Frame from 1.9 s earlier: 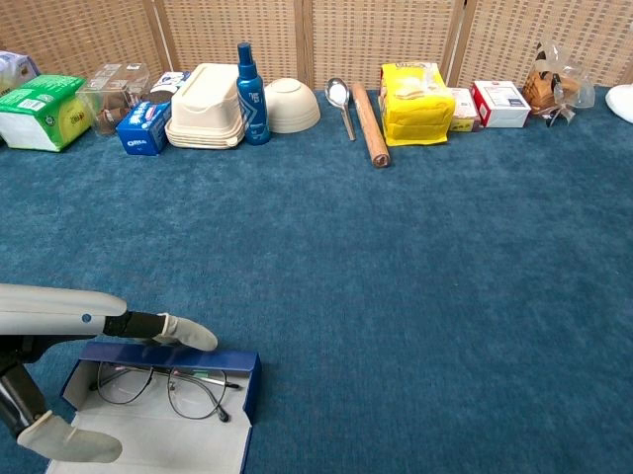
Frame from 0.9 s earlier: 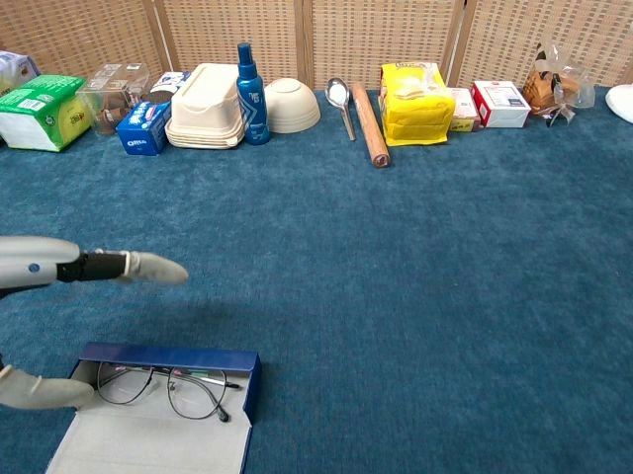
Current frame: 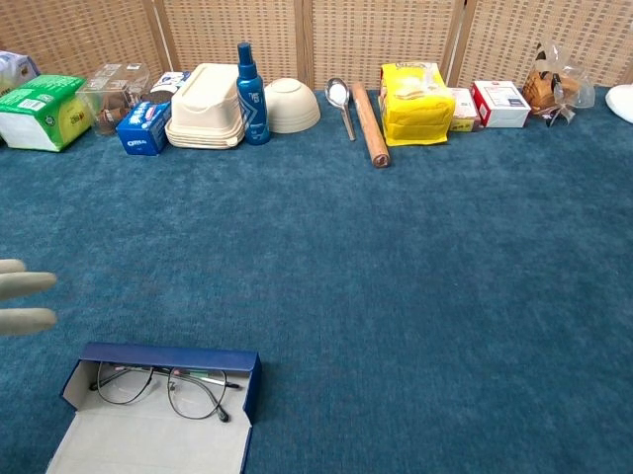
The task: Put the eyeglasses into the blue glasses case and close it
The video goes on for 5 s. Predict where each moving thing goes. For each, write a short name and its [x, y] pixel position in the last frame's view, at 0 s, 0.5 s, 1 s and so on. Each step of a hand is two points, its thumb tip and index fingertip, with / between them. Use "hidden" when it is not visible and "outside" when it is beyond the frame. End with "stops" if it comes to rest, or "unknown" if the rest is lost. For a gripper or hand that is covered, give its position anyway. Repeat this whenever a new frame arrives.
blue glasses case: [157, 412] [157, 412] [157, 412] [157, 412] [157, 412] [157, 412] [157, 412] [162, 408] [168, 403] [176, 395] [183, 385]
thin-framed eyeglasses: [164, 390] [164, 390] [164, 390] [164, 390] [164, 390] [164, 390] [164, 390] [171, 383] [182, 373] [194, 364] [198, 359]
five-fingered robot hand: [0, 449]/[53, 318] [0, 472]/[20, 368] [0, 472]/[59, 396] [44, 472]/[109, 423] [80, 472]/[144, 448] [89, 472]/[150, 443] [93, 472]/[153, 433] [95, 472]/[152, 430] [98, 472]/[155, 420] [98, 467]/[152, 394] [101, 435]/[148, 378]

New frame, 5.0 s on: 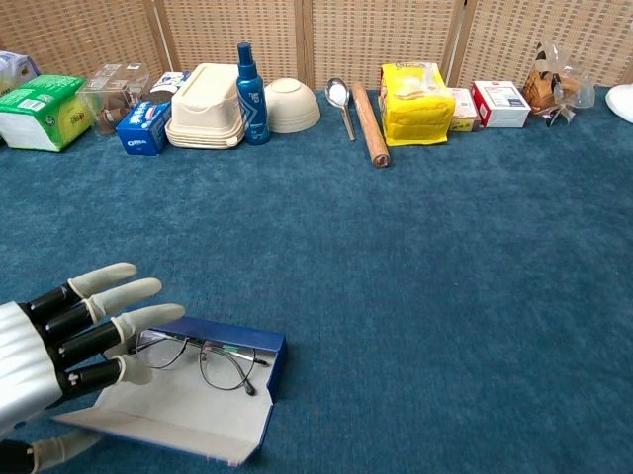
blue glasses case: [183, 385] [184, 378] [187, 376] [189, 368] [195, 354] [210, 338] [217, 317] [218, 298] [223, 278] [226, 263] [228, 257]
thin-framed eyeglasses: [198, 359] [198, 357] [201, 355] [207, 353] [205, 349] [221, 328] [225, 313] [225, 296] hidden hidden hidden
five-fingered robot hand: [101, 435]/[148, 378] [100, 418]/[117, 388] [102, 411]/[104, 398] [104, 397]/[107, 384] [107, 355]/[110, 344] [129, 329]/[132, 318] [139, 306]/[141, 295] [149, 288]/[151, 277] [167, 265]/[168, 252] [179, 248]/[179, 234] [183, 239]/[190, 205]

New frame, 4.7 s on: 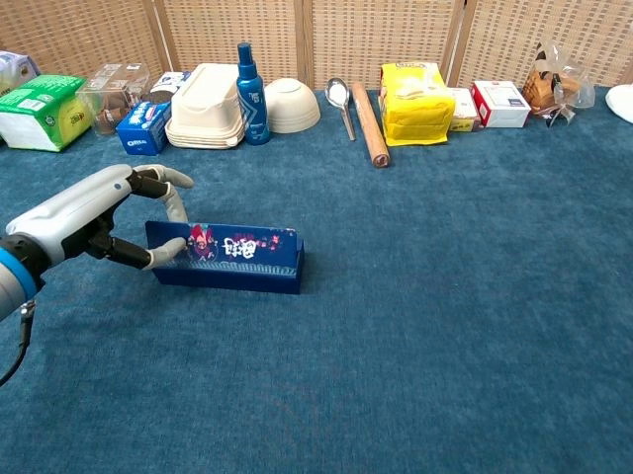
blue glasses case: [226, 258] [230, 256] [229, 257] [229, 258] [229, 258] [229, 258] [232, 256] [240, 246] [234, 226] [251, 244] [254, 248]
five-fingered robot hand: [183, 242]/[182, 227] [184, 238]/[196, 190] [181, 230]/[196, 150] [179, 227]/[203, 137] [181, 254]/[222, 168] [190, 288]/[248, 211] [221, 277]/[263, 210] [239, 260]/[252, 218] [234, 241]/[248, 199] [239, 247]/[279, 178] [176, 202]/[210, 122]

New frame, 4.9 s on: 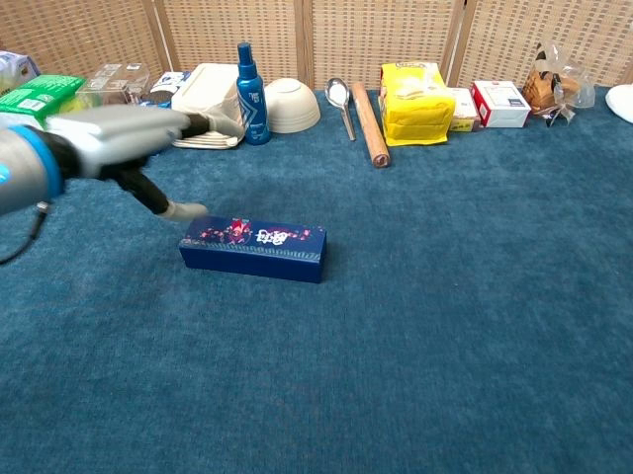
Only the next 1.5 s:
five-fingered robot hand: [206, 210]/[242, 132] [55, 170]/[82, 83] outside outside

